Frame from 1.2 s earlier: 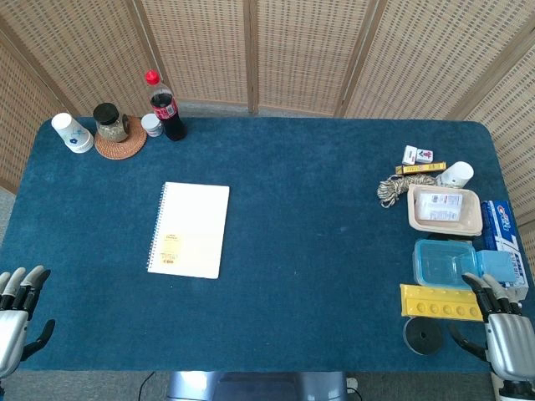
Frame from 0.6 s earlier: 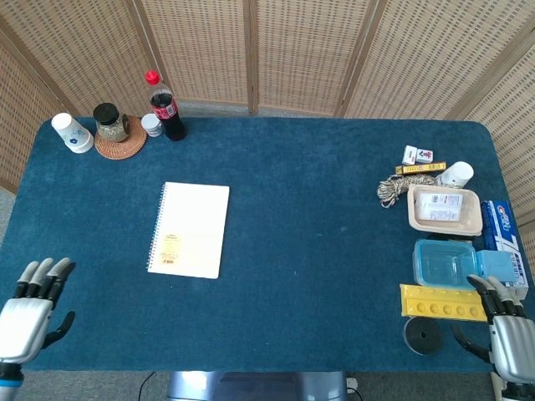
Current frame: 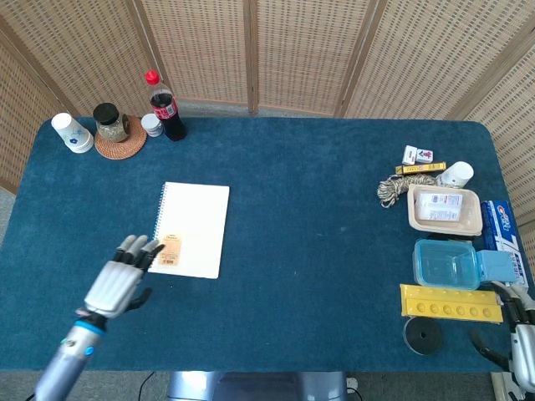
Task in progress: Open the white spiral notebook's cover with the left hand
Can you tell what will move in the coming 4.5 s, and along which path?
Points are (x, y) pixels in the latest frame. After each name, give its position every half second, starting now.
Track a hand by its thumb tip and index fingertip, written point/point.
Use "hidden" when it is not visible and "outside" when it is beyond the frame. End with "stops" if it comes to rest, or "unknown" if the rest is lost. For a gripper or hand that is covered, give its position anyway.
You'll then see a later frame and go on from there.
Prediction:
white spiral notebook: (189, 229) (189, 229) (189, 229) (189, 228) (189, 226) (187, 223) (181, 216) (160, 214) (148, 215) (149, 216)
left robot hand: (150, 290)/(164, 246) (191, 287)/(209, 246) (207, 283)/(224, 243) (212, 279)/(227, 240) (213, 274)/(226, 234) (210, 266)/(220, 226) (179, 252)/(171, 211) (101, 253)/(75, 213) (55, 267)/(31, 224) (47, 294)/(37, 247)
right robot hand: (472, 333)/(492, 283) (481, 334)/(504, 287) (493, 336)/(520, 289) (503, 338)/(531, 293) (508, 340)/(533, 295) (512, 341)/(533, 295) (512, 340)/(533, 294) (503, 337)/(529, 290) (492, 332)/(517, 286) (479, 327)/(499, 280)

